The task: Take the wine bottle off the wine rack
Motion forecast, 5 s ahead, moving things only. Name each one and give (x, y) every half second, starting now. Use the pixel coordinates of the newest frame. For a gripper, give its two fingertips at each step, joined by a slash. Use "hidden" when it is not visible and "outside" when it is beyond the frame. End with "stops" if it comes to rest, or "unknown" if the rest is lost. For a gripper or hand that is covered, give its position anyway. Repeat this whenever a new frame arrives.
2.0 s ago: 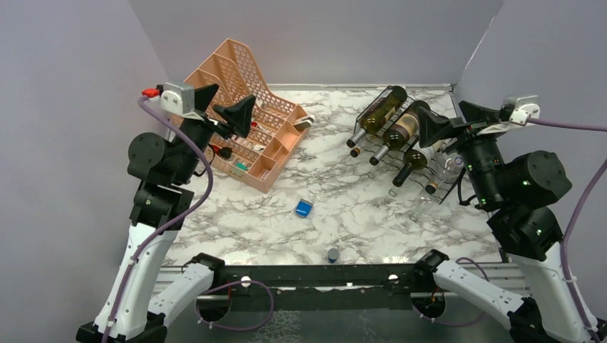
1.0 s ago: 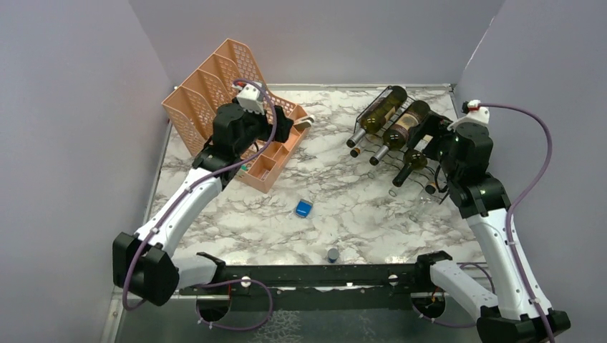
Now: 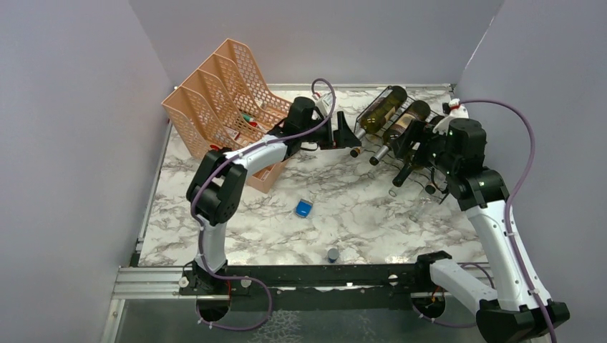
green wine bottle: (377, 115) (377, 115) (377, 115) (377, 115) (377, 115) (373, 110) (327, 107) (313, 130) (306, 145) (306, 146) (305, 150)
robot's left gripper: (346, 146)/(360, 143) (359, 145)/(370, 139) (363, 142)/(371, 137) (366, 140)/(371, 137) (366, 140)/(370, 137) (362, 136)/(366, 133) (315, 137)/(318, 134) (301, 161)/(306, 158) (296, 176)/(300, 173) stops
robot's right gripper: (393, 141)/(420, 147) (399, 139)/(427, 144) (398, 139)/(425, 145) (397, 139)/(424, 145) (396, 139)/(424, 145) (394, 141)/(421, 145) (359, 136)/(383, 130) (324, 152)/(335, 121) (313, 161)/(313, 132) (300, 165)/(295, 139) (298, 163)/(294, 141)

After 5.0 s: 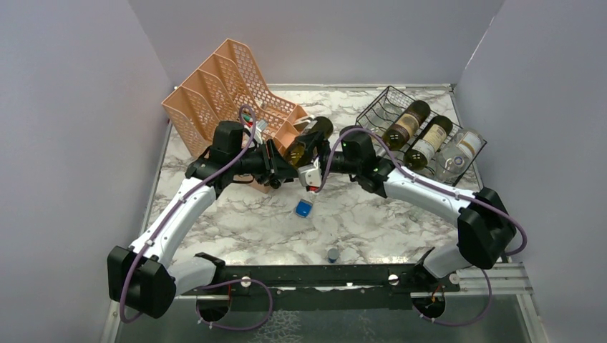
green wine bottle: (304, 149) (304, 162) (299, 161) (300, 149) stops
robot's left gripper: (295, 178)/(300, 174) (283, 162)/(302, 157) (227, 138)/(257, 136) (221, 142)/(252, 139) (222, 146)/(252, 143) (223, 147)/(254, 144) (235, 148)/(264, 146) (267, 154)/(291, 154) (330, 183)/(356, 197) (359, 166)/(384, 183) (370, 143)/(393, 156)
robot's right gripper: (298, 163)/(294, 141) (297, 177)/(298, 154) (289, 165)/(299, 145) (289, 149)/(304, 135) (290, 147)/(306, 134) (294, 140)/(315, 124) (319, 158)/(341, 144) (351, 161)/(379, 154) (386, 139)/(416, 143) (420, 132)/(452, 142) (439, 143)/(473, 153)

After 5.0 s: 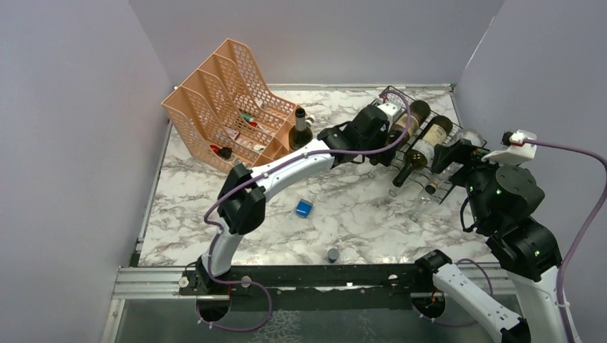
brown-label wine bottle: (401, 130) (401, 130) (401, 130) (401, 130) (401, 130) (396, 122) (370, 135) (344, 159) (331, 175) (328, 179) (322, 191)
robot's left gripper: (370, 143)/(393, 155) (376, 149)/(394, 157) (380, 151)/(393, 156) (381, 150)/(392, 153) (384, 152)/(392, 154) (377, 144)/(385, 146) (352, 156)/(360, 158) (318, 189)/(326, 191) (310, 201)/(318, 204) (307, 205)/(314, 207) (294, 182)/(317, 191)
robot's right gripper: (439, 143)/(473, 153) (444, 146)/(478, 156) (441, 147)/(475, 157) (441, 148)/(475, 157) (441, 148)/(475, 157) (432, 150)/(466, 155) (383, 172)/(409, 151) (357, 192)/(363, 158) (334, 191)/(329, 161) (319, 190)/(313, 168) (316, 205)/(313, 182)

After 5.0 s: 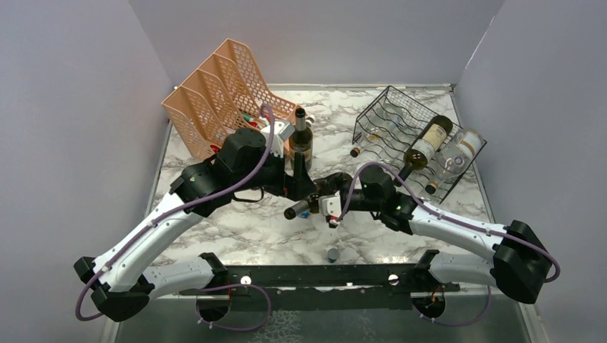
brown-label wine bottle: (322, 192) (299, 185) (272, 172) (278, 170) (281, 168) (284, 171) stops
robot's left gripper: (292, 179)/(317, 188) (240, 149)/(271, 156) (226, 147)/(259, 154) (223, 149)/(256, 155) (228, 153)/(261, 159) (229, 154)/(262, 160) (229, 154)/(262, 159) (236, 152)/(268, 157) (247, 145)/(278, 151) (259, 147)/(288, 157) (326, 159)/(349, 178)
robot's right gripper: (315, 205)/(313, 182) (290, 197)/(295, 174) (260, 181)/(271, 161) (263, 173)/(277, 157) (265, 172)/(281, 157) (267, 175)/(286, 157) (276, 187)/(293, 166) (304, 209)/(322, 189) (344, 157)/(372, 147) (385, 118)/(413, 123) (404, 115)/(434, 123)

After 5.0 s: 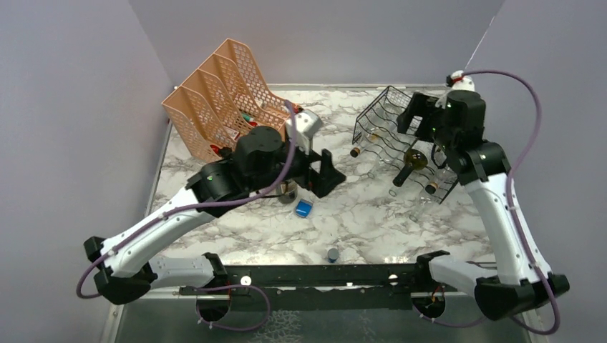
cream-label wine bottle: (425, 147) (425, 147) (425, 147) (425, 147) (429, 147) (427, 145) (404, 133) (379, 151) (364, 171) (357, 184) (353, 191)
robot's left gripper: (322, 157)/(345, 176) (379, 170)/(402, 189) (389, 169)/(411, 182) (399, 168)/(415, 175) (404, 171)/(412, 174) (400, 167)/(408, 170) (381, 157)/(389, 160) (353, 174)/(361, 178) (334, 201)/(340, 205) (329, 207)/(335, 211) (325, 209)/(332, 213)
robot's right gripper: (401, 117)/(431, 124) (456, 114)/(489, 125) (459, 131)/(492, 141) (461, 137)/(493, 147) (463, 138)/(495, 148) (462, 139)/(497, 146) (451, 140)/(490, 141) (396, 189)/(418, 161) (377, 202)/(376, 173) (358, 198)/(353, 172) (346, 196)/(340, 173)

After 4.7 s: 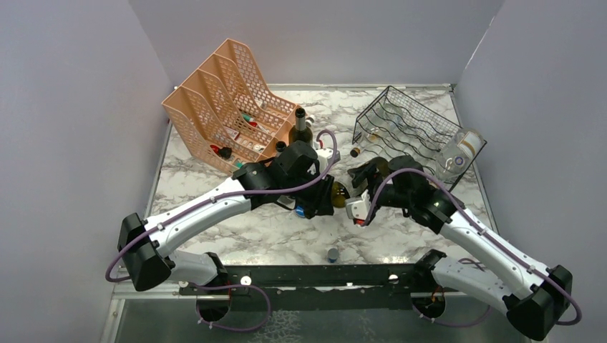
cream-label wine bottle: (356, 186) (352, 193) (348, 199) (347, 191) (340, 167) (332, 140) (328, 128) stops
robot's left gripper: (327, 208)/(334, 212) (324, 210)/(331, 213) (322, 191)/(342, 205) (289, 128)/(317, 150) (263, 129)/(294, 145) (242, 137)/(273, 150) (235, 141)/(266, 153) (232, 142)/(263, 155) (231, 145)/(263, 157) (234, 145)/(265, 157) (267, 134)/(299, 148)
robot's right gripper: (353, 196)/(347, 172) (345, 196)/(339, 174) (344, 211)/(340, 187) (335, 204)/(342, 181) (328, 171)/(346, 158) (319, 133)/(338, 124) (311, 128)/(330, 119) (310, 129)/(328, 119) (311, 129)/(333, 118) (322, 121)/(346, 107) (363, 134)/(392, 129)

